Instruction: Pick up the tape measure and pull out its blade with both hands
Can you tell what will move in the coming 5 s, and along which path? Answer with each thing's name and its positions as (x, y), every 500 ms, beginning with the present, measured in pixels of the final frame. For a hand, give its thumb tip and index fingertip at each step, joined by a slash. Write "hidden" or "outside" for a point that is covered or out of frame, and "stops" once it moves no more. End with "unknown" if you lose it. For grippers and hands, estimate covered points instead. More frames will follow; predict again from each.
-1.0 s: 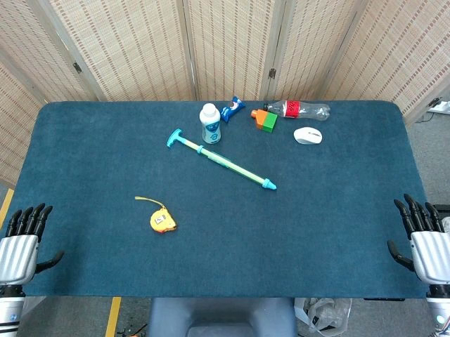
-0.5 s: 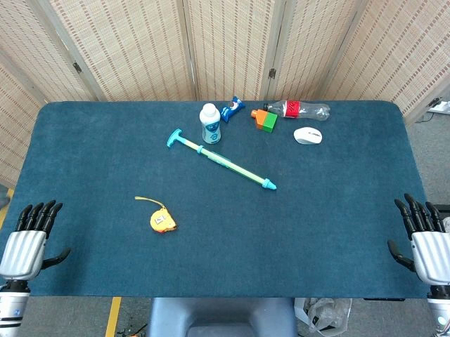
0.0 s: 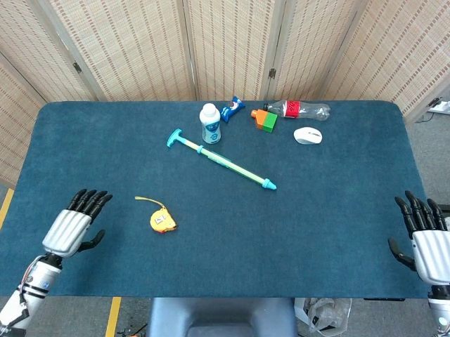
left robot hand: (103, 230)/(112, 195) (136, 219)/(154, 201) (156, 221)/(172, 209) (152, 222)/(166, 211) (144, 235)/(161, 209) (144, 240)/(160, 208) (149, 236)/(163, 207) (151, 233)/(162, 209) (153, 233)/(162, 211) (155, 233)/(163, 210) (156, 228)/(163, 205)

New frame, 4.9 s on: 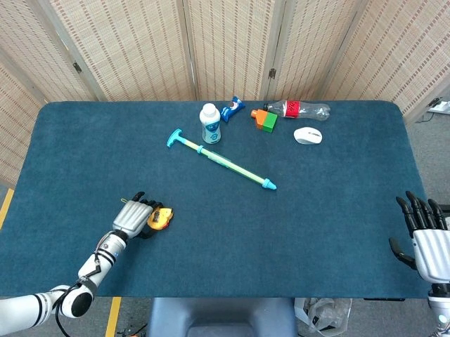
yellow tape measure: (160, 218) (163, 204) (180, 201) (197, 204) (208, 209) (211, 212) (210, 212) (208, 211) (205, 211) (196, 209) (179, 205)
left robot hand: (155, 230)/(162, 206) (159, 217)/(167, 192) (174, 214)/(184, 188) (190, 217)/(200, 190) (201, 222)/(212, 196) (204, 225)/(216, 199) (203, 224)/(214, 198) (201, 224)/(213, 198) (199, 223)/(210, 198) (189, 221)/(200, 196) (173, 217)/(182, 192)
right robot hand: (391, 239)/(397, 197) (340, 232)/(332, 199) (282, 222)/(270, 196) (249, 216)/(237, 194) (237, 214)/(228, 196) (233, 216)/(225, 200) (233, 215)/(228, 206) (234, 214)/(232, 209) (235, 212)/(235, 209) (240, 211)/(240, 207) (254, 211)/(254, 207)

